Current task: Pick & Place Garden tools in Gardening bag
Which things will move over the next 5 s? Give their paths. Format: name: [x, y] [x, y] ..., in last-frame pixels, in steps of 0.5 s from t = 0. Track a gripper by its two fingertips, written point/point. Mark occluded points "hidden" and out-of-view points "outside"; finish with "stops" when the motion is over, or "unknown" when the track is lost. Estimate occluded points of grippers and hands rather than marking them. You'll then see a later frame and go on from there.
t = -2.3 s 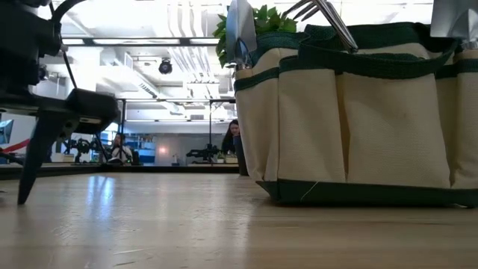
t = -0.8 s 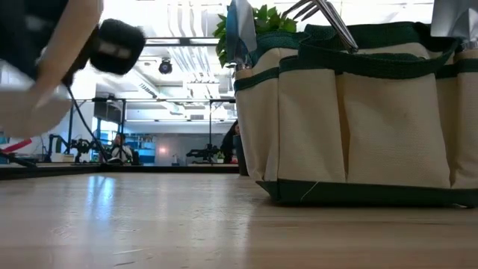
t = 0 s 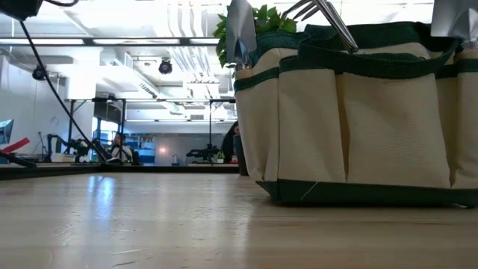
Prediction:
robot's right gripper: outside outside outside outside outside/[420, 1] outside outside outside outside outside outside

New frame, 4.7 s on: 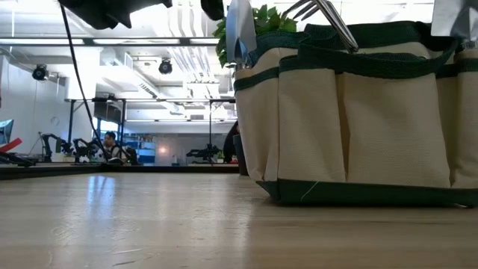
robot's right gripper: outside outside outside outside outside outside outside outside outside outside [440, 41]/[438, 47]

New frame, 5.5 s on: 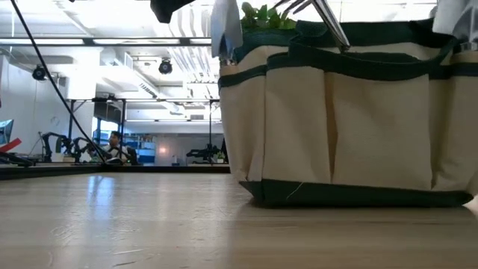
robot's left gripper: outside outside outside [204, 9]/outside [190, 18]/[187, 9] [180, 23]/[180, 23] [170, 39]/[170, 39] [162, 63]/[162, 63] [156, 92]/[155, 92] [144, 136]/[144, 136] [140, 140]/[140, 140]
robot's right gripper: [425, 42]/[423, 47] [416, 57]/[415, 61] [418, 36]/[413, 58] outside/[408, 1] outside outside outside [381, 31]/[380, 31] [379, 64]/[379, 64] [367, 95]/[367, 95] [367, 101]/[367, 101]

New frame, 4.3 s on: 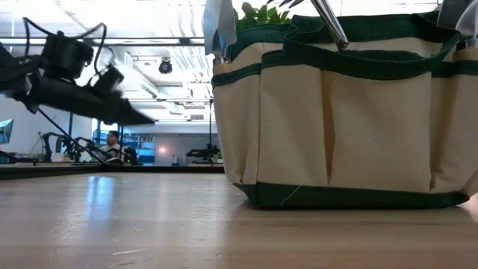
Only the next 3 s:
robot's left gripper: [156, 120]/[156, 120] [140, 140]/[140, 140] stops
robot's right gripper: [368, 88]/[368, 88] [367, 101]/[367, 101] stops

